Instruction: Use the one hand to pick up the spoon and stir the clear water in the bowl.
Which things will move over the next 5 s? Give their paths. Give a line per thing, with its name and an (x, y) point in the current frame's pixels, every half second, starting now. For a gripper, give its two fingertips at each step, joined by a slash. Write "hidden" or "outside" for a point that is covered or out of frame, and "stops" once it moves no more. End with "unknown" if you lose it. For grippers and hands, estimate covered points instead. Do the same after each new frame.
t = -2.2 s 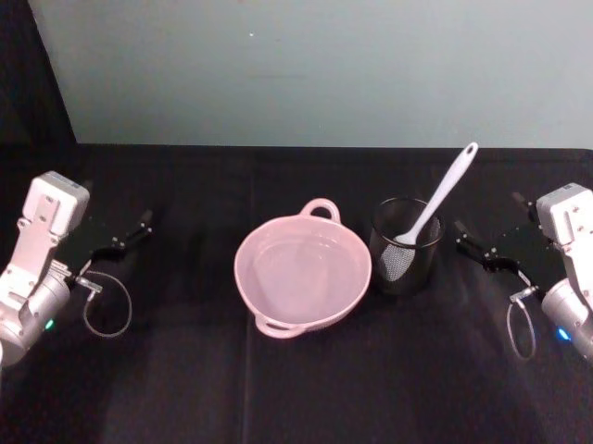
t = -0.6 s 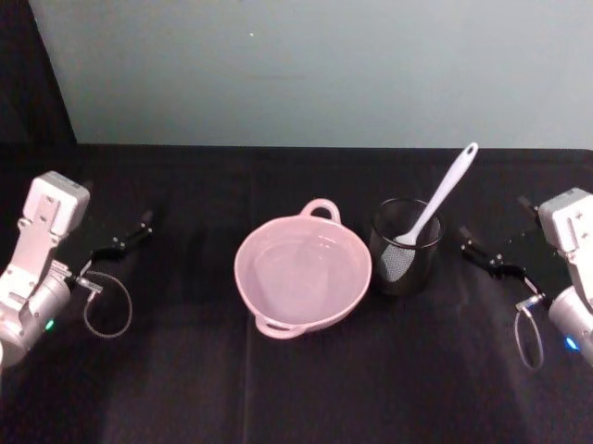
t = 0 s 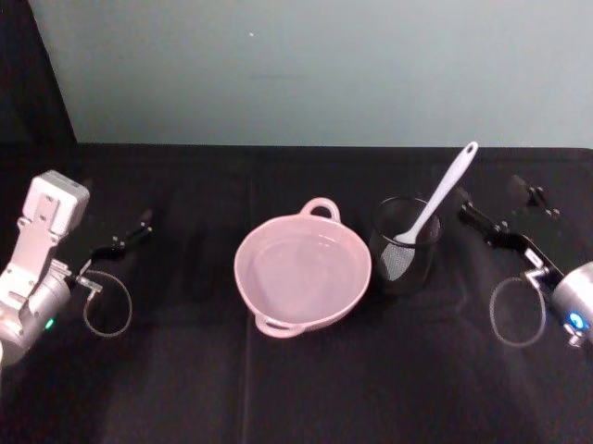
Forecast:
white silicone spatula: (428, 214) (428, 214) (428, 214) (428, 214) (425, 196) (421, 173) (421, 160) (421, 147) (421, 142) (421, 142) (346, 150)
robot's right gripper: (457, 197)/(509, 183) (443, 157)/(481, 162) (444, 149)/(468, 157) (451, 151)/(459, 154) (448, 140)/(453, 141) (421, 108)/(427, 105) (418, 70)/(424, 67) (418, 72)/(424, 69) (418, 73)/(424, 70) (416, 74)/(423, 71) (337, 83)/(343, 79)

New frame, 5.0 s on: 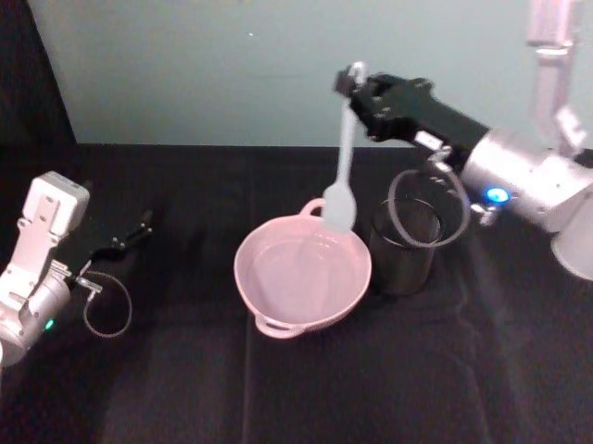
white silicone spatula: (346, 150) (291, 207) (280, 228) (280, 203) (320, 208) (324, 227) (284, 225) (288, 213) (322, 197) (329, 213) (294, 219)
robot's right gripper: (337, 83)/(343, 79) (273, 146)/(278, 142) (261, 172)/(266, 168) (263, 147)/(268, 143) (311, 141)/(316, 138) (313, 169)/(318, 165) (260, 177)/(265, 172) (257, 146)/(262, 143) (310, 132)/(315, 128) (323, 156)/(328, 152) (275, 163)/(280, 159)

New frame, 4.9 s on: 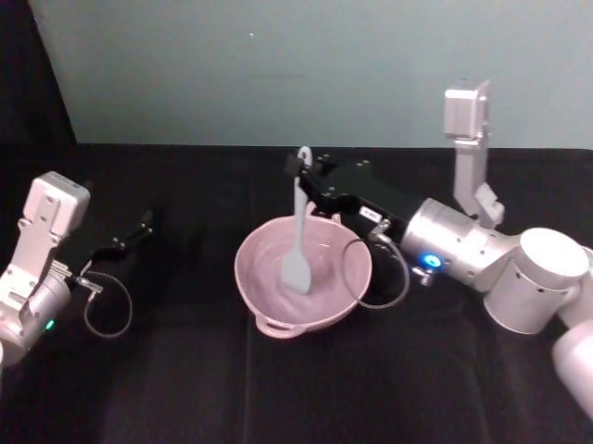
white silicone spatula: (300, 223) (268, 203) (303, 188) (300, 193) (288, 203) (275, 213) (293, 202) (323, 202) (326, 205) (312, 200) (298, 196)
robot's right gripper: (288, 163)/(293, 159) (254, 140)/(259, 137) (293, 122)/(298, 119) (332, 139)/(337, 136) (313, 164)/(318, 160) (262, 161)/(267, 158) (275, 139)/(280, 136) (318, 138)/(323, 135) (315, 162)/(320, 158) (267, 168)/(272, 164) (266, 140)/(271, 137)

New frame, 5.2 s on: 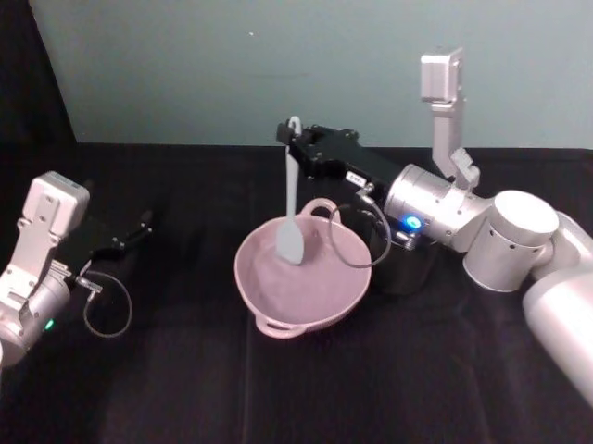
white silicone spatula: (292, 194) (335, 202) (325, 223) (282, 215) (290, 196) (323, 199) (313, 214) (296, 224) (301, 205) (306, 187) (315, 221)
robot's right gripper: (281, 132)/(286, 129) (325, 140)/(330, 137) (315, 161)/(320, 158) (264, 160)/(269, 156) (273, 135)/(278, 132) (317, 136)/(323, 134) (318, 158)/(323, 155) (272, 167)/(277, 163) (256, 140)/(261, 137) (294, 126)/(299, 123) (301, 160)/(306, 156)

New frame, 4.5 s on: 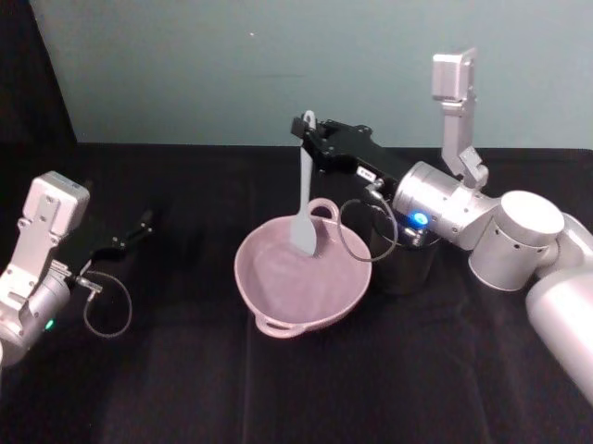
white silicone spatula: (306, 187) (315, 221) (299, 217) (347, 159) (412, 142) (424, 162) (424, 188) (424, 205) (425, 210) stops
robot's right gripper: (294, 126)/(299, 123) (301, 160)/(306, 156) (279, 162)/(283, 158) (333, 88)/(339, 84) (426, 65)/(432, 62) (442, 106)/(448, 104) (438, 134)/(443, 134) (441, 142)/(445, 142) (443, 149)/(447, 150) (446, 151)/(456, 153) (436, 162)/(459, 166)

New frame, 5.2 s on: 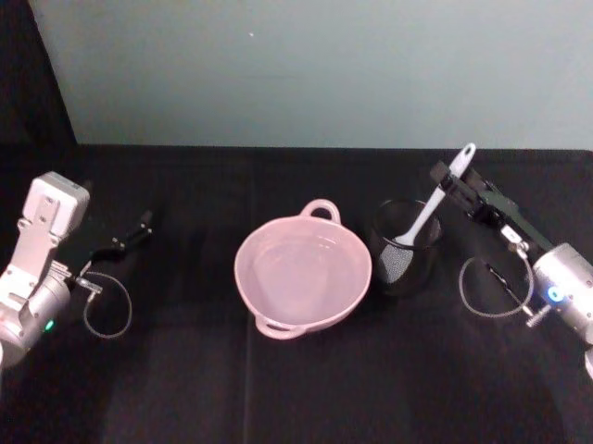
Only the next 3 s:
robot's right gripper: (435, 169)/(463, 173) (475, 199)/(512, 205) (463, 218)/(513, 201) (451, 212)/(501, 183) stops

